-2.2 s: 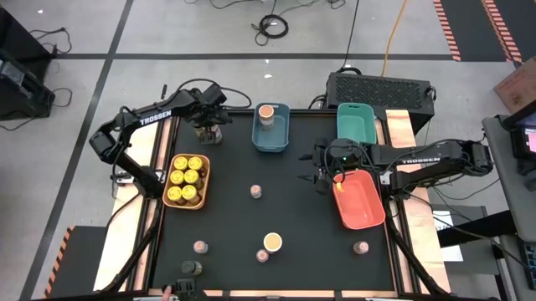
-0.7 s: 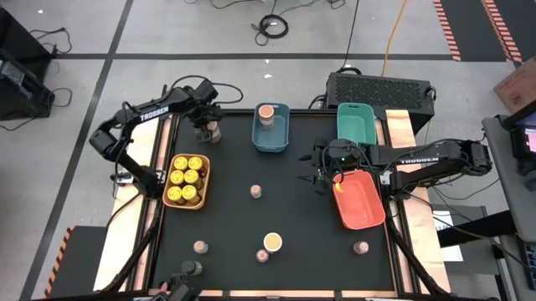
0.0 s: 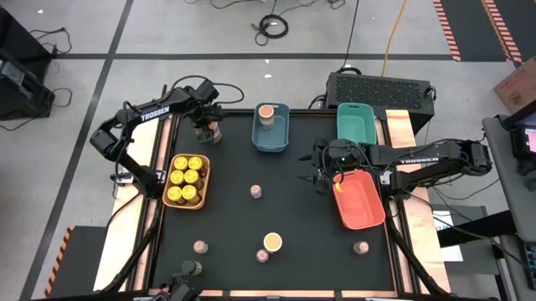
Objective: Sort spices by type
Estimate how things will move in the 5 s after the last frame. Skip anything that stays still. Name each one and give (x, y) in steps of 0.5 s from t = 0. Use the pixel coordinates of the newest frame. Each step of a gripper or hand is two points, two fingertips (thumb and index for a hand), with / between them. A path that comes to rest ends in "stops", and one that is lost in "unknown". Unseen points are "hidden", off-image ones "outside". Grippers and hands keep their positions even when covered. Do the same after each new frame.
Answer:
large spice jar with peach lid: (214, 132) (216, 133) (231, 136) (248, 134) (260, 128) (262, 131) (263, 133) (263, 135) (264, 134) hidden (263, 134)
left gripper: (209, 122)/(217, 134) (210, 121)/(219, 133) (226, 125)/(231, 138) (242, 124)/(245, 137) (253, 119)/(257, 132) (257, 121)/(259, 135) (260, 124)/(262, 137) (262, 125)/(264, 140) (261, 117)/(266, 138) (266, 122)/(269, 144) (271, 161)/(269, 182)
right gripper: (298, 159)/(297, 176) (298, 159)/(296, 176) (298, 157)/(296, 175) (297, 156)/(296, 174) (297, 155)/(296, 174) (298, 155)/(296, 173) (298, 154)/(296, 172) (298, 154)/(296, 171) (298, 154)/(296, 171) (298, 159)/(297, 178) (299, 172)/(299, 190)
human hand: (156, 299)/(165, 293) outside outside outside outside outside (226, 299)/(234, 291) (226, 299)/(234, 289) (231, 299)/(240, 289) outside outside

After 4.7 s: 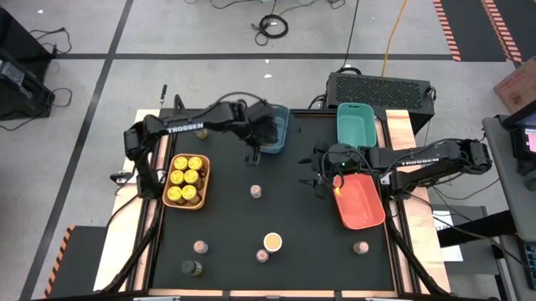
large spice jar with peach lid: (272, 242) (272, 242) (272, 242) hidden hidden (272, 242) (272, 242) (272, 236) (273, 193) (274, 115) (281, 112)
left gripper: (269, 125)/(270, 147) (273, 183)/(269, 204) (277, 225)/(267, 244) (277, 235)/(267, 254) (277, 234)/(268, 253) (277, 234)/(268, 252) (277, 234)/(268, 250) (276, 229)/(269, 242) (275, 185)/(271, 199) (271, 105)/(274, 118) (276, 100)/(281, 114)
right gripper: (298, 162)/(298, 181) (299, 179)/(301, 197) (301, 195)/(305, 214) (301, 196)/(306, 216) (302, 196)/(306, 216) (303, 196)/(307, 216) (303, 196)/(307, 216) (304, 195)/(308, 214) (304, 185)/(307, 205) (303, 168)/(303, 188) (303, 152)/(301, 171)

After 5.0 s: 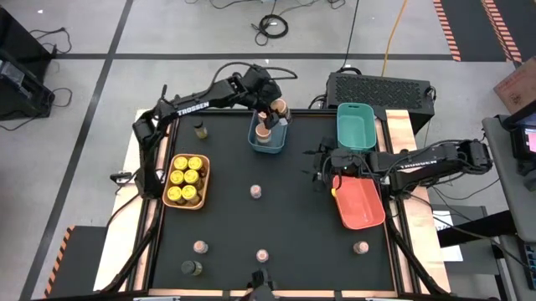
large spice jar with peach lid: (281, 112) (279, 118) (275, 124) (275, 125) stops
left gripper: (276, 100)/(281, 114) (276, 107)/(281, 120) (273, 113)/(277, 125) (274, 114)/(278, 128) (274, 115)/(279, 131) (270, 105)/(276, 125) (238, 111)/(245, 130) (239, 143)/(240, 164) (247, 168)/(245, 190) (253, 177)/(250, 197) (256, 180)/(253, 199)
right gripper: (303, 152)/(301, 171) (301, 142)/(297, 161) (301, 141)/(296, 160) (301, 141)/(296, 160) (301, 141)/(296, 160) (301, 141)/(296, 160) (301, 143)/(297, 161) (301, 145)/(297, 163) (307, 157)/(304, 175) (308, 161)/(306, 179) (308, 161)/(306, 180)
human hand: (238, 299)/(250, 292) (224, 298)/(252, 283) (218, 299)/(249, 283) (217, 298)/(249, 281) (217, 298)/(250, 279) (215, 299)/(250, 278) outside outside outside outside outside

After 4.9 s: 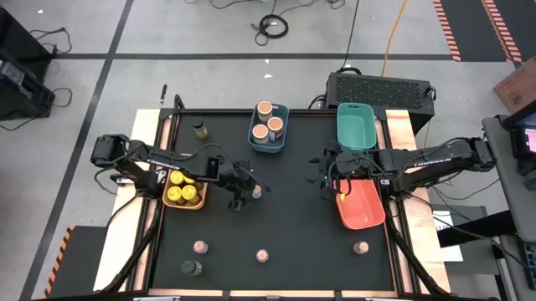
small spice bottle with pink cap: (255, 191) hidden hidden hidden (263, 187) (276, 182) (284, 178) (289, 177) (300, 177) (327, 183) (342, 186)
left gripper: (255, 179)/(252, 199) (260, 182)/(255, 201) (258, 186)/(255, 196) (258, 185)/(256, 195) (265, 182)/(262, 192) (277, 176)/(275, 186) (285, 173)/(283, 183) (291, 172)/(288, 182) (301, 172)/(299, 182) (329, 178)/(326, 188) (343, 181)/(342, 191)
right gripper: (308, 161)/(306, 180) (308, 161)/(306, 180) (308, 161)/(306, 180) (309, 163)/(307, 180) (314, 168)/(313, 182) (321, 172)/(322, 186) (328, 173)/(329, 188) (332, 167)/(332, 182) (333, 160)/(331, 171) (344, 154)/(341, 166) (347, 152)/(344, 165)

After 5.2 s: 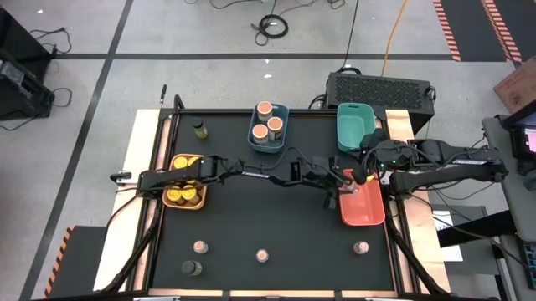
left gripper: (349, 182)/(348, 192) (349, 182)/(347, 192) (348, 182)/(346, 192) (348, 181)/(347, 194) (349, 176)/(347, 194) (335, 172)/(332, 192) (296, 179)/(292, 199) (254, 196)/(245, 214) (219, 235)/(203, 246) (215, 242)/(199, 253) (214, 246)/(197, 256)
right gripper: (348, 150)/(345, 164) (348, 150)/(345, 164) (348, 150)/(345, 164) (348, 150)/(345, 164) (348, 150)/(345, 164) (348, 150)/(344, 164) (339, 162)/(337, 171) (327, 179)/(327, 182) (311, 200)/(312, 203) (307, 210)/(308, 212) (308, 212)/(309, 214)

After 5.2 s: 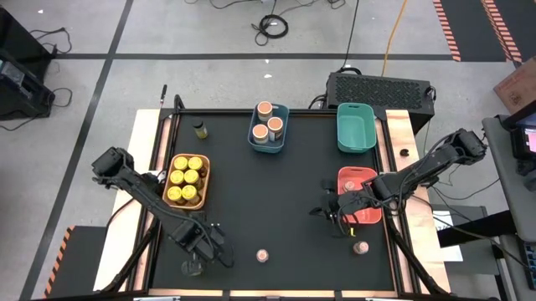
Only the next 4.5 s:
left gripper: (214, 247)/(197, 257) (214, 247)/(198, 257) (216, 246)/(200, 257) (220, 241)/(204, 252) (219, 239)/(203, 250) (210, 244)/(194, 254) (206, 246)/(192, 256) (203, 247)/(191, 255) stops

